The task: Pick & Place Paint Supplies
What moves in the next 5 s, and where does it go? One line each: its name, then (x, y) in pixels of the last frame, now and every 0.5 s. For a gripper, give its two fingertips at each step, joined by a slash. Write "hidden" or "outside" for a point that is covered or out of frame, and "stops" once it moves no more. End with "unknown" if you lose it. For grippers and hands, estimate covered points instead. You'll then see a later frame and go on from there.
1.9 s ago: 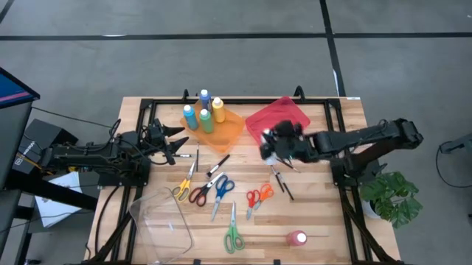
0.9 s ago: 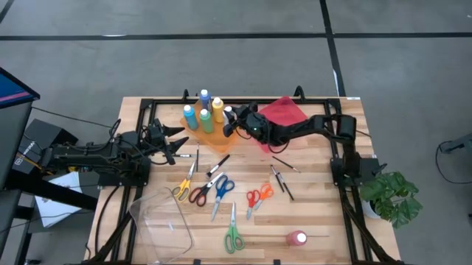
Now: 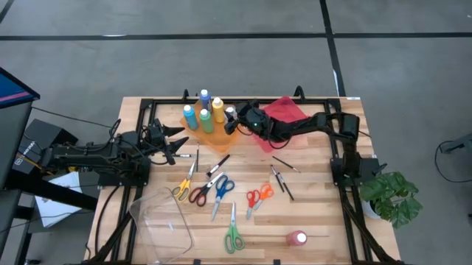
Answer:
red paint bottle: (296, 239) (296, 239) (296, 239) (296, 239) (296, 239) (296, 239) (296, 239) (296, 239) (296, 238) (289, 230) (267, 193)
robot's right gripper: (224, 109)/(232, 102) (234, 121)/(241, 108) (266, 184)/(266, 167) (287, 219)/(288, 202) (299, 237)/(298, 219) (296, 239)/(296, 223) (300, 246)/(299, 228) (295, 246)/(295, 229) (295, 240)/(295, 232) (287, 231)/(288, 225) (261, 192)/(263, 186)

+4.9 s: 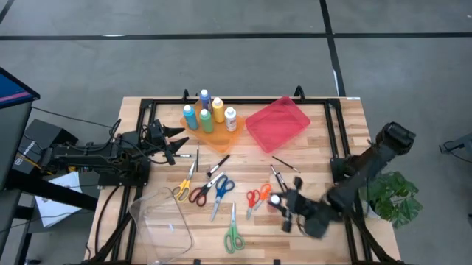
red paint bottle: (274, 203) (241, 154) (218, 130) stops
robot's right gripper: (268, 201)/(270, 195) (237, 147)/(239, 142) (210, 123)/(212, 118) (209, 122)/(212, 118) (209, 122)/(213, 115) (209, 119)/(215, 109) (244, 123)/(250, 109) (265, 147)/(272, 134) (237, 123)/(237, 123) (214, 109)/(214, 109) (214, 113)/(214, 113)

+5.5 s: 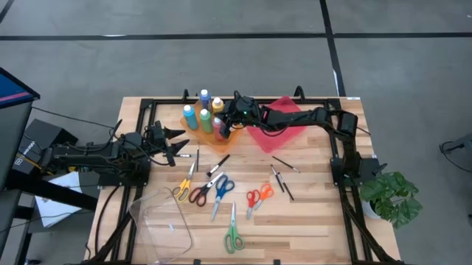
robot's right gripper: (215, 116)/(215, 116) (213, 114)/(213, 114) (238, 113)/(239, 110) (277, 139)/(279, 136) (285, 163)/(287, 160) (286, 169)/(290, 163) (285, 164)/(291, 157) (285, 166)/(290, 158) (287, 165)/(289, 163) (288, 164)/(288, 164) (289, 169)/(290, 169)

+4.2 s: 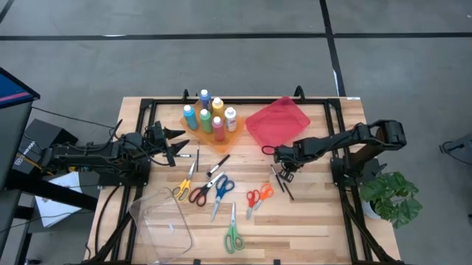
thin black paintbrush: (286, 164) (286, 164) (287, 164) (284, 162) (276, 159) (267, 156) (249, 153) (225, 153) (214, 158) (210, 161) (209, 159)
robot's left gripper: (186, 132)/(189, 140) (186, 132)/(189, 140) (186, 132)/(189, 140) (186, 132)/(189, 140) (186, 132)/(189, 140) (186, 132)/(189, 140) (188, 133)/(190, 141) (189, 139)/(188, 152) (206, 145)/(203, 159) (209, 148)/(205, 162) (213, 152)/(211, 159)
robot's right gripper: (288, 164)/(289, 164) (287, 163)/(287, 163) (289, 175)/(292, 172) (291, 180)/(296, 175) (294, 178)/(294, 178) (287, 176)/(287, 176) (252, 163)/(252, 163) (230, 155)/(230, 155) (216, 165)/(216, 165) stops

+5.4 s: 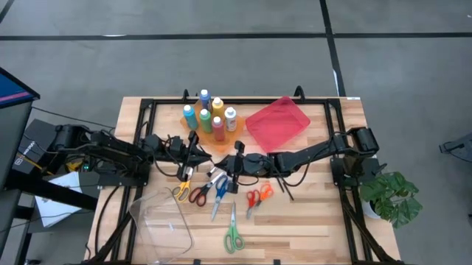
thin black paintbrush: (208, 157) (207, 155) (198, 168) (180, 199) (165, 223) (164, 223) (164, 231) (165, 238) (165, 243) stops
robot's left gripper: (212, 156)/(212, 157) (211, 157)/(211, 158) (201, 172)/(201, 172) (181, 210)/(181, 210) (169, 224)/(169, 224) (164, 223)/(164, 224) (163, 220)/(161, 224) (177, 214)/(173, 221) (188, 151)/(189, 158) (190, 149)/(193, 156) (191, 149)/(192, 156)
robot's right gripper: (215, 166)/(215, 166) (220, 171)/(221, 164) (230, 171)/(232, 161) (233, 169)/(234, 160) stops

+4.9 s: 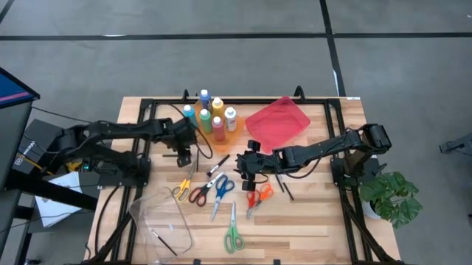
black paintbrush with silver ferrule: (177, 155) (177, 155) (177, 155) (177, 155) (177, 156) (179, 156) (186, 154) (191, 166) (184, 193) (172, 218) (168, 224)
robot's left gripper: (190, 149)/(191, 155) (191, 151)/(192, 158) (192, 152)/(192, 158) (191, 153)/(191, 160) (192, 155)/(192, 157) (192, 156)/(192, 156) (196, 149)/(196, 149) (201, 162)/(201, 162) (190, 194)/(190, 194) (175, 228)/(175, 228) (172, 231)/(172, 231)

